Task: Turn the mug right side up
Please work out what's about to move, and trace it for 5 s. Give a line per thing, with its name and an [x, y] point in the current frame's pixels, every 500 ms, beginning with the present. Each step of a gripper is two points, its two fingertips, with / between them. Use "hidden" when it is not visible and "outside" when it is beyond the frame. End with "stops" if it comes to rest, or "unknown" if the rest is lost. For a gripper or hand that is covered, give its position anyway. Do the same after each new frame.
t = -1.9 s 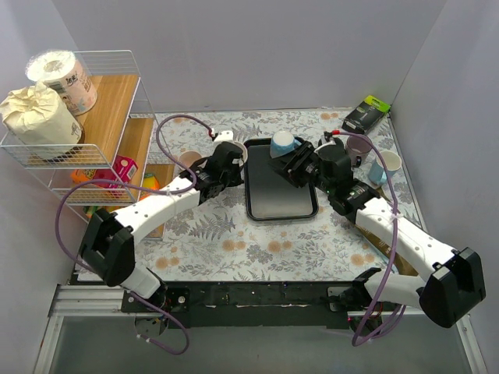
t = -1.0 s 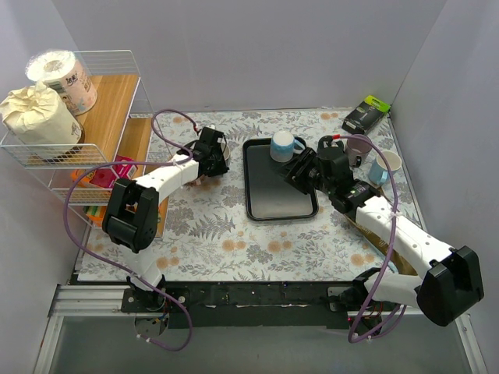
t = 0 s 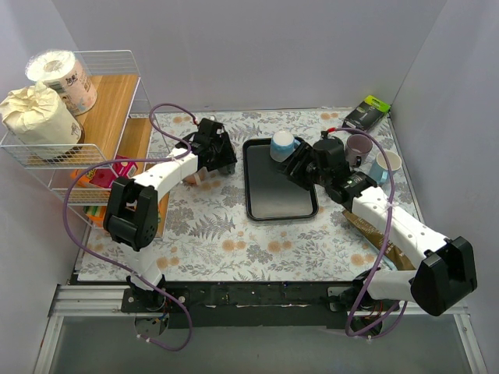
blue and white mug: [284, 146] [284, 146] [284, 146] [284, 146] [283, 146] [282, 146] [281, 146] [284, 152] [281, 163] [275, 171] [270, 173]
robot's left gripper: [221, 165]/[234, 161] [227, 155]/[251, 151] [222, 145]/[250, 141] [221, 150]/[249, 146] [224, 155]/[252, 153] [224, 155]/[252, 153] [224, 155]/[252, 153] [224, 158]/[252, 155] [223, 163]/[250, 160] [221, 165]/[249, 162] [220, 167]/[247, 164]
robot's right gripper: [276, 167]/[288, 176] [286, 143]/[301, 143] [290, 153]/[299, 146] [298, 152]/[303, 143] [298, 154]/[302, 146] [296, 148]/[297, 144] [296, 146]/[297, 144] [298, 153]/[300, 150] [295, 166]/[296, 164] [286, 180]/[291, 172] [281, 176]/[285, 170]

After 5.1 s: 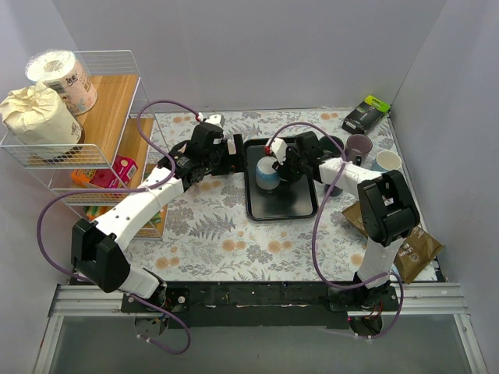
blue and white mug: [269, 173] [270, 167] [271, 150] [270, 116] [278, 109] [279, 116] [278, 118] [280, 119] [263, 135] [232, 163] [215, 189]
robot's left gripper: [220, 167]/[247, 164] [219, 167]/[247, 164] [221, 167]/[248, 164] [247, 160]/[265, 164] [266, 147]/[276, 152] [270, 141]/[278, 143] [276, 144]/[278, 145] [278, 145]/[280, 145] [270, 152]/[273, 152] [226, 174]/[231, 173] [209, 197]/[214, 196]
robot's right gripper: [281, 177]/[284, 171] [283, 174]/[284, 172] [279, 163]/[280, 162] [272, 130]/[274, 131] [275, 129]/[276, 130] [276, 137]/[276, 137] [275, 138]/[276, 139] [276, 138]/[276, 138] [274, 150]/[277, 152] [278, 167]/[284, 169] [278, 171]/[285, 173]

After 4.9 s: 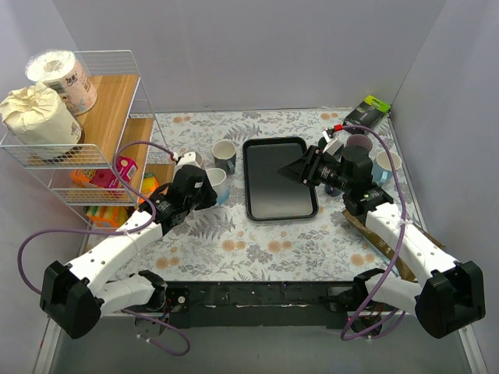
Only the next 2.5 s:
blue and white mug: [216, 186] [212, 202] stops
robot's left gripper: [211, 195]/[215, 194] [207, 210]/[211, 209] [208, 210]/[216, 208] [202, 193]/[229, 189] [205, 172]/[233, 166] [188, 159]/[216, 151]
robot's right gripper: [278, 170]/[285, 172] [279, 174]/[285, 176] [278, 176]/[286, 179] [282, 175]/[296, 180] [334, 136]/[357, 140] [395, 136]/[421, 144]

